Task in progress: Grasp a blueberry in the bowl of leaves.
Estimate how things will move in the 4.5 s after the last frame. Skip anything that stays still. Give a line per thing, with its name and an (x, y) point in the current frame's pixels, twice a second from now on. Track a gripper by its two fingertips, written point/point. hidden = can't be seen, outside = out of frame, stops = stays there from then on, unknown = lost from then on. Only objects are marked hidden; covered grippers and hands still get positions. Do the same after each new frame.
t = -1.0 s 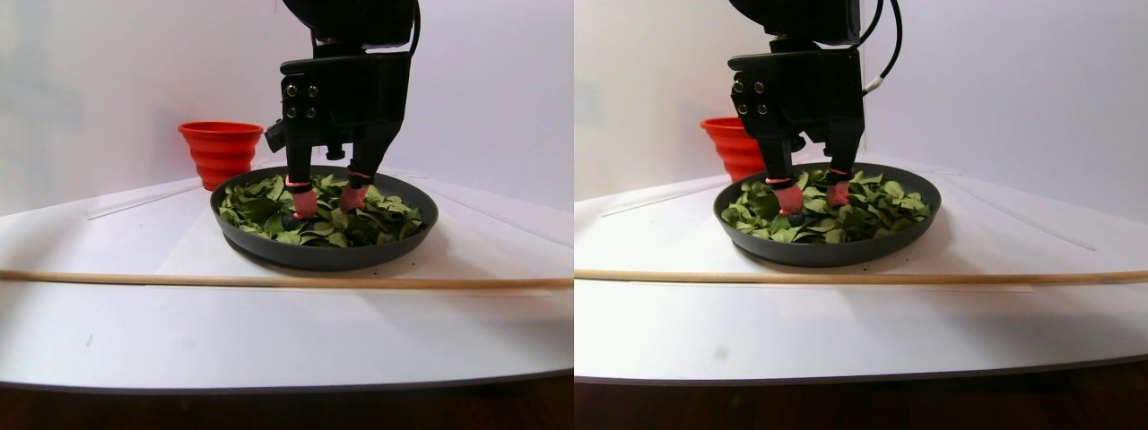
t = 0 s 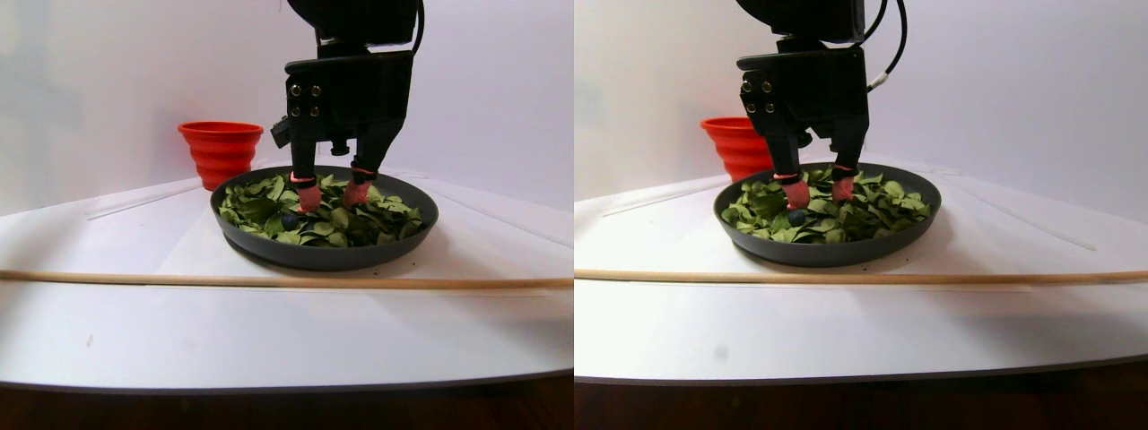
black gripper with red fingertips: (310, 211)/(352, 204) (294, 215)/(334, 208) (278, 219)/(318, 213) (276, 220)/(314, 215) stops

